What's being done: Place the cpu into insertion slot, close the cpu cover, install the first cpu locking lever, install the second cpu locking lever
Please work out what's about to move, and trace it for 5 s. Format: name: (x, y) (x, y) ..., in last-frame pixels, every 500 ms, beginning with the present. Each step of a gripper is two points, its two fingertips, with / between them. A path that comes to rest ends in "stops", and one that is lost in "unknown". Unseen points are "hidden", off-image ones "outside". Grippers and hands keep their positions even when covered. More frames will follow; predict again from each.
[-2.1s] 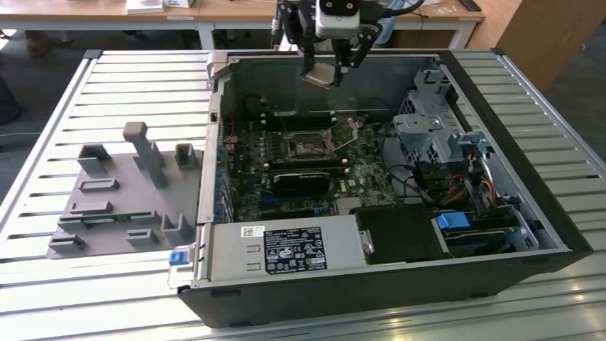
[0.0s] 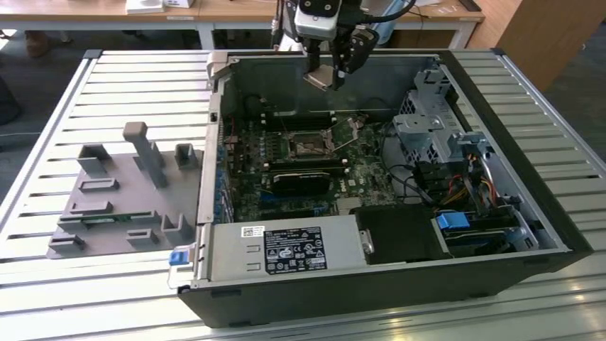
silver CPU chip: (324, 77) (324, 78) (325, 78) (325, 79) (325, 80) (325, 81) (325, 81) (325, 82) (322, 85) (322, 89) (321, 93)
gripper: (335, 100)/(314, 86) (335, 101)/(315, 86) (334, 103)/(317, 87) (334, 104)/(318, 87) (333, 105)/(320, 88) (333, 106)/(321, 88) (332, 107)/(322, 89) (330, 109)/(322, 90) (327, 111)/(320, 92) (326, 114)/(320, 95) (325, 118)/(319, 99)

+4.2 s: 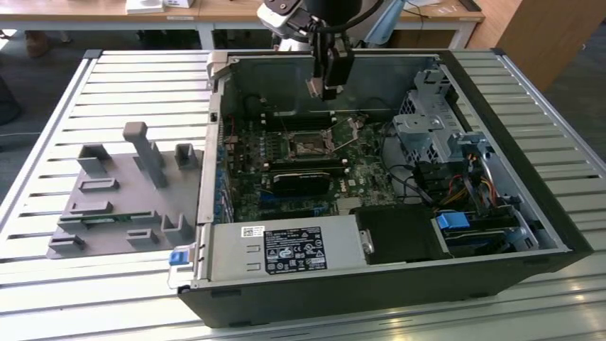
silver CPU chip: (322, 86) (321, 90) (321, 94) (321, 96) (320, 98) (320, 100) (319, 101) (319, 103) (319, 105) stops
gripper: (326, 112)/(320, 93) (326, 115)/(320, 96) (325, 119)/(319, 100) (325, 122)/(319, 103) (324, 124)/(319, 105) (324, 125)/(319, 106) (323, 127)/(319, 108) (323, 129)/(319, 110) stops

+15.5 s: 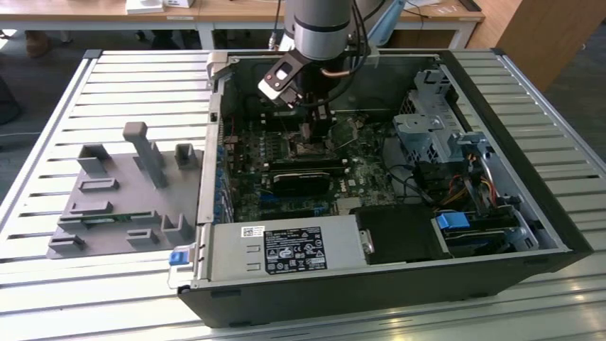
silver CPU chip: (312, 132) (311, 133) (310, 134) (309, 136) (309, 138) (308, 139) stops

